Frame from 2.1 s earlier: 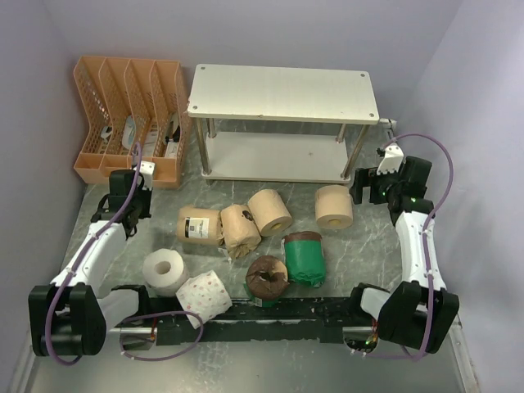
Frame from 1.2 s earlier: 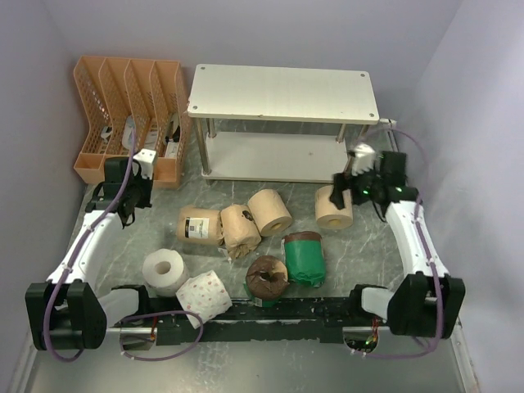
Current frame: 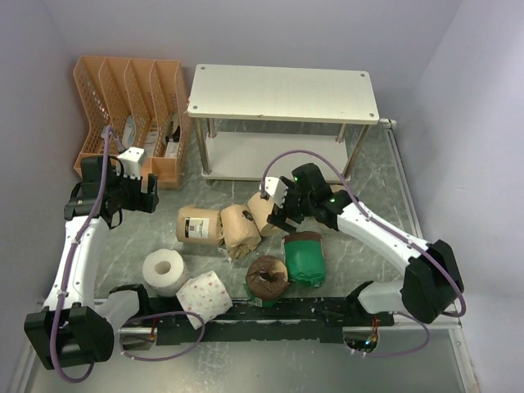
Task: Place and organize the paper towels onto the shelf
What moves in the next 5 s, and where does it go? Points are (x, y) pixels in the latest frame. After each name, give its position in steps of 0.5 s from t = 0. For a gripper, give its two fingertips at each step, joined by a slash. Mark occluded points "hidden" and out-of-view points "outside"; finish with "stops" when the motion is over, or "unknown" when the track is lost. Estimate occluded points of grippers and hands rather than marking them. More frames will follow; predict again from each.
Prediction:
tan paper roll: (269, 212) (268, 200) (267, 187) (271, 187) (295, 176) (327, 154) (328, 147) (322, 143) stops
robot's right gripper: (276, 224)/(284, 200) (275, 207)/(275, 207) (282, 193)/(283, 193) (282, 188)/(282, 188) (306, 179)/(306, 179) (341, 157)/(341, 158) (334, 154)/(334, 154) (333, 126)/(344, 142) (340, 207)/(353, 193) (338, 221)/(346, 205) (342, 210)/(342, 210)

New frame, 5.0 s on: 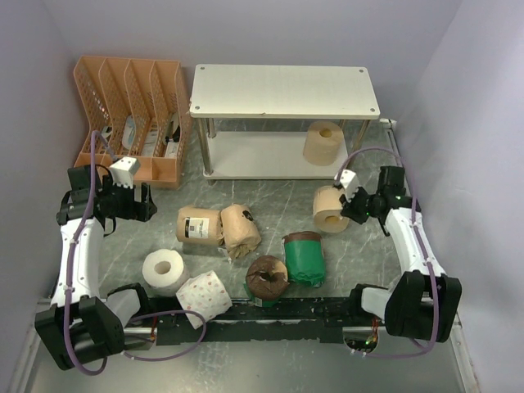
tan paper roll: (331, 209) (308, 190) (294, 179) (300, 177) (308, 173) (303, 154) (293, 144) (281, 148) (284, 146) stops
robot's left gripper: (131, 203)/(156, 209) (130, 204)/(156, 209) (125, 206)/(152, 209) (125, 207)/(151, 210) (125, 207)/(151, 210) (125, 206)/(151, 209) (124, 205)/(150, 209) (123, 205)/(150, 208) (120, 204)/(148, 207) (104, 204)/(134, 203) (85, 210)/(117, 204)
robot's right gripper: (342, 210)/(343, 210) (326, 189)/(326, 189) (313, 181)/(313, 181) (320, 177)/(320, 177) (323, 176)/(323, 176) (308, 167)/(308, 167) (295, 153)/(295, 153) (289, 140)/(295, 153) (291, 148)/(306, 149) (255, 215)/(261, 189) (212, 249)/(214, 223)

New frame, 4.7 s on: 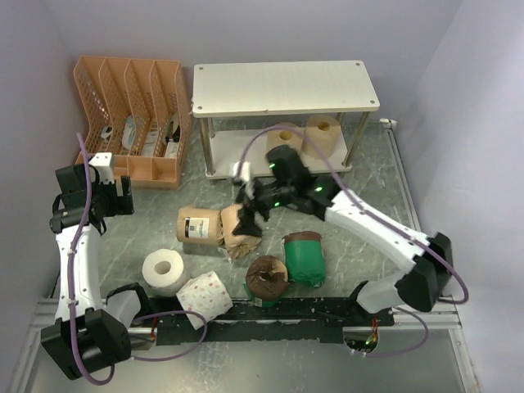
white patterned paper roll: (166, 272) (166, 272) (166, 272) (166, 272) (169, 273) (173, 250) (203, 193) (235, 154) (248, 144) (255, 144) (257, 145)
robot's left gripper: (100, 204)/(131, 202) (77, 213)/(109, 204) stops
robot's right gripper: (232, 233)/(234, 203) (194, 243)/(198, 221) (168, 261)/(173, 242) (165, 269)/(169, 250) (166, 261)/(167, 261) (175, 234)/(176, 232) (224, 182)/(226, 182) (245, 145)/(248, 147) (260, 142)/(262, 144) (266, 147)/(268, 149) (272, 137)/(277, 142)

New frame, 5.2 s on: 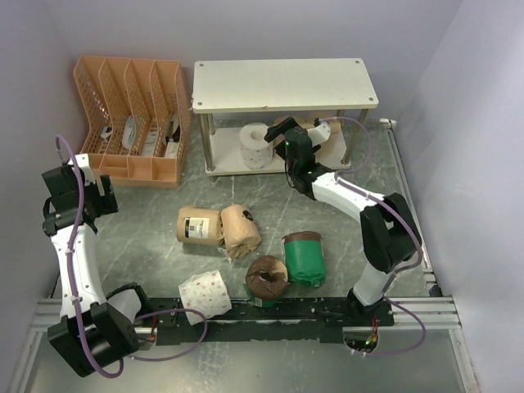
white patterned paper roll: (205, 296) (205, 296) (205, 296) (205, 296) (205, 296) (201, 289) (212, 260) (222, 271) stops
robot's right gripper: (271, 129)/(289, 145) (250, 188)/(266, 171) (240, 280)/(232, 251) (234, 288)/(218, 259) (227, 294)/(210, 270) (218, 284)/(218, 284) (221, 239)/(221, 239) (217, 244)/(211, 216) (217, 253)/(206, 225) (209, 274)/(197, 252) (206, 272)/(203, 267)

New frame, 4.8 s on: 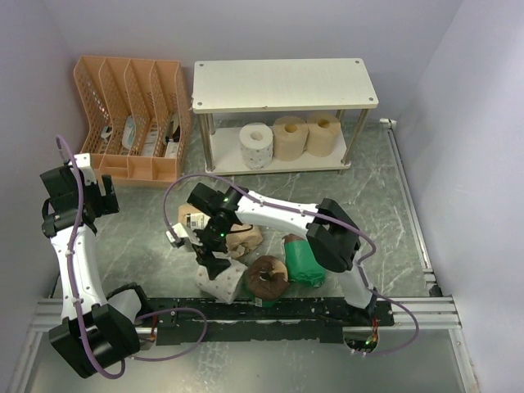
white patterned paper roll: (256, 146) (256, 146) (256, 146) (256, 146) (256, 146) (257, 141) (260, 133) stops
white patterned paper roll: (221, 277) (231, 267) (228, 218) (228, 175) (231, 163) (230, 152) (229, 141) stops
robot's left gripper: (80, 208)/(112, 202) (80, 208)/(112, 202) (80, 208)/(113, 202) (81, 208)/(113, 202) (81, 209)/(113, 202) (81, 210)/(113, 204) (82, 211)/(114, 204) (82, 211)/(114, 204) (86, 211)/(117, 205) (91, 210)/(121, 205) (92, 211)/(122, 206)
robot's right gripper: (209, 277)/(199, 260) (212, 263)/(212, 262) (218, 201)/(217, 197) (220, 162)/(221, 159) (225, 154)/(226, 151) (223, 146)/(225, 144) (222, 134)/(223, 132) (219, 144)/(236, 120) (254, 231)/(249, 200) (291, 266)/(282, 237) (272, 258)/(268, 235)

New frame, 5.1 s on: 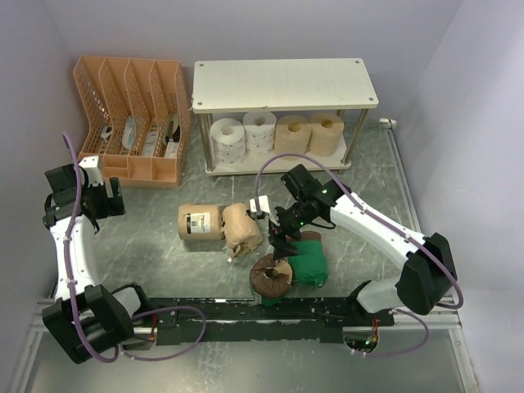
brown and green wrapped roll: (271, 278) (271, 278) (271, 278) (271, 278) (269, 276) (270, 257) (281, 198) (319, 135) (365, 95) (398, 76) (371, 72)
robot's right gripper: (272, 257)/(268, 235) (275, 261)/(271, 242) (273, 264)/(268, 249) (275, 269)/(271, 255) (270, 261)/(270, 261) (272, 243)/(272, 243) (289, 182)/(289, 182) (326, 119)/(326, 118) (390, 81)/(390, 81) (409, 42)/(409, 42) (378, 42)/(378, 42)

